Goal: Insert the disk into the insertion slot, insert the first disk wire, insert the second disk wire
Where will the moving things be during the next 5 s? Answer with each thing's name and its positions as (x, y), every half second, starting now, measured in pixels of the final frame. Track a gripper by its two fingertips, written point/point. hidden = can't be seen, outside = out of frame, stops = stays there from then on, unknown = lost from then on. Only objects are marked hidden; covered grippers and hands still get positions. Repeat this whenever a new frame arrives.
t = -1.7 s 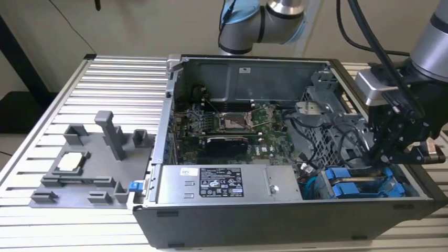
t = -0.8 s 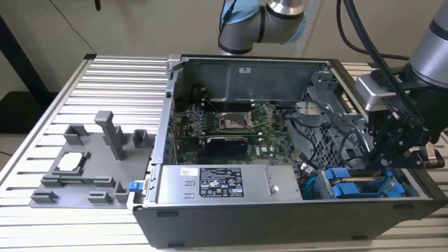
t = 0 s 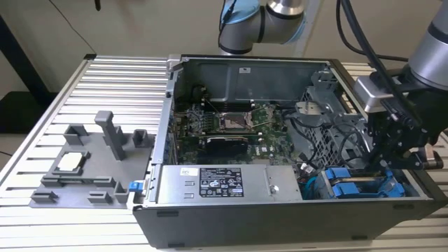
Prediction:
black disk cable: (349, 134) (349, 134) (349, 135) (349, 135) (349, 135) (349, 135) (349, 136) (351, 133) (352, 131) (353, 130) (356, 129)

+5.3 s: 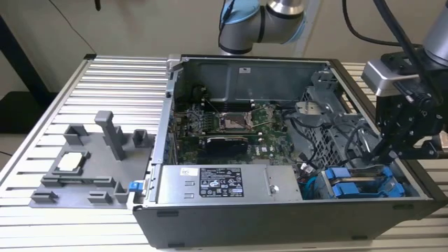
gripper: (381, 154)/(385, 159) (383, 152)/(387, 157) (383, 152)/(387, 157) (387, 145)/(394, 154) (394, 138)/(401, 147) (393, 138)/(401, 147) (393, 137)/(401, 146) (394, 137)/(402, 145) (395, 138)/(403, 146) (394, 137)/(403, 147) (391, 136)/(403, 149)

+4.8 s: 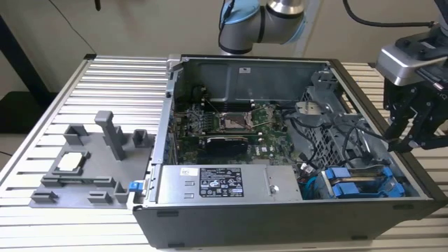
gripper: (392, 136)/(404, 148) (390, 136)/(402, 149) (391, 136)/(403, 148) (391, 136)/(402, 148) (394, 140)/(398, 144) (394, 140)/(398, 144) (394, 140)/(398, 144) (388, 142)/(392, 146) (386, 144)/(390, 148) (385, 145)/(389, 150) (381, 148)/(385, 152)

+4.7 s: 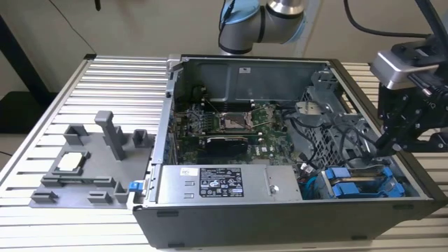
gripper: (384, 147)/(387, 151) (381, 148)/(384, 153) (378, 151)/(382, 155) (375, 153)/(379, 158) (374, 158)/(377, 163) (373, 159)/(376, 164) (374, 160)/(377, 165) (374, 161)/(377, 166) (374, 162)/(376, 166) (373, 163)/(375, 168) (371, 164)/(374, 169)

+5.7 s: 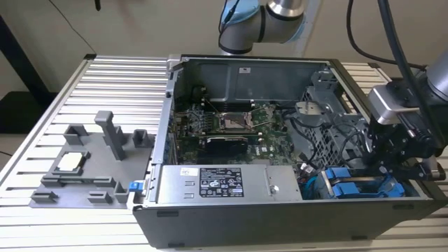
black disk cable: (350, 136) (352, 132) (354, 130) stops
gripper: (371, 164)/(374, 170) (374, 158)/(379, 167) (376, 155)/(382, 165) (383, 148)/(389, 157) (391, 139)/(397, 148) (396, 135)/(403, 144) (397, 135)/(404, 144) (393, 134)/(399, 143) (392, 135)/(400, 143) (394, 138)/(402, 146) (394, 141)/(401, 149)

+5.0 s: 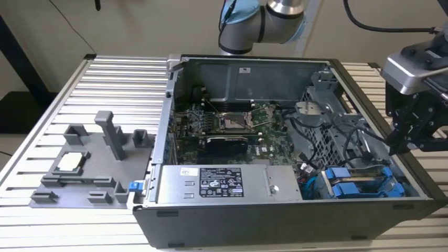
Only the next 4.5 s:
gripper: (394, 141)/(401, 149) (393, 142)/(401, 151) (394, 144)/(399, 149) (393, 145)/(398, 149) (389, 146)/(393, 151) (388, 148)/(392, 153) (387, 150)/(391, 155) (384, 151)/(388, 156) (382, 152)/(386, 157) (381, 156)/(384, 161)

